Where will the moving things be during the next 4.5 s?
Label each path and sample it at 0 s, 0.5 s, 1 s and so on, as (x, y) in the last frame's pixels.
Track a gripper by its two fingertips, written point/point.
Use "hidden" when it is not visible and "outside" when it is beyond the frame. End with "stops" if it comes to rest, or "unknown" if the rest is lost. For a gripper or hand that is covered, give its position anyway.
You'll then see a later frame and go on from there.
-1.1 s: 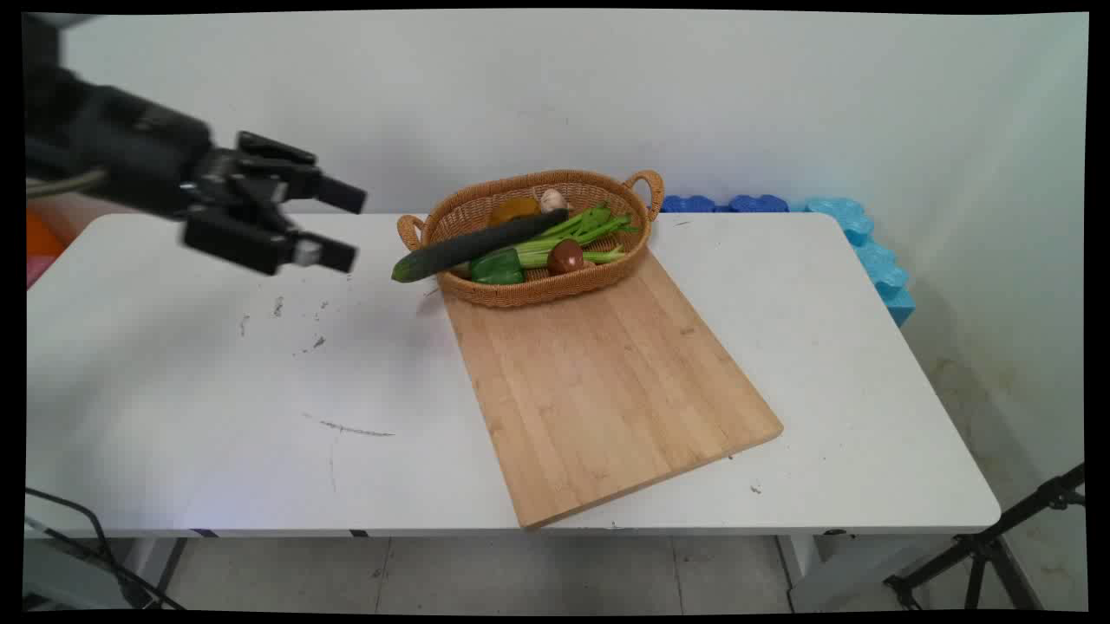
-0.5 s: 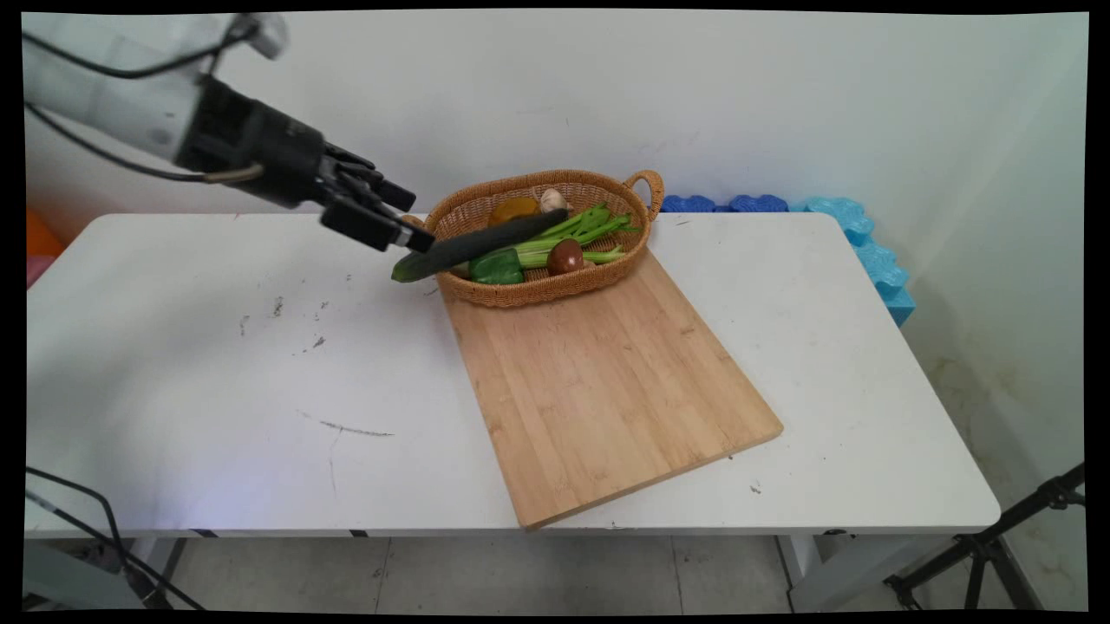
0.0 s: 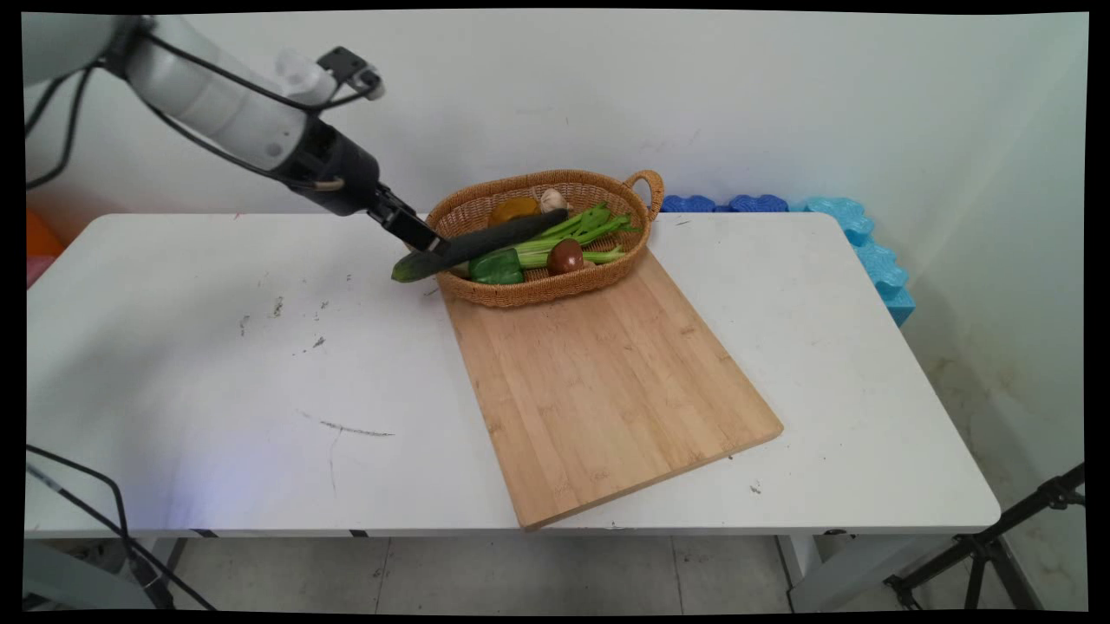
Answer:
dark green cucumber: (479, 243) (479, 243) (483, 234) (488, 225) (497, 217) (531, 220) (565, 222) (584, 254) (588, 319) (589, 350)
black robot gripper: (435, 234)/(441, 253) (448, 237)/(458, 256) (457, 228)/(468, 247) (466, 217)/(476, 237) (477, 209)/(487, 230) (503, 212)/(513, 235) (529, 216)/(538, 241) (547, 250)/(556, 276) (556, 317)/(566, 343) (560, 348)/(567, 374)

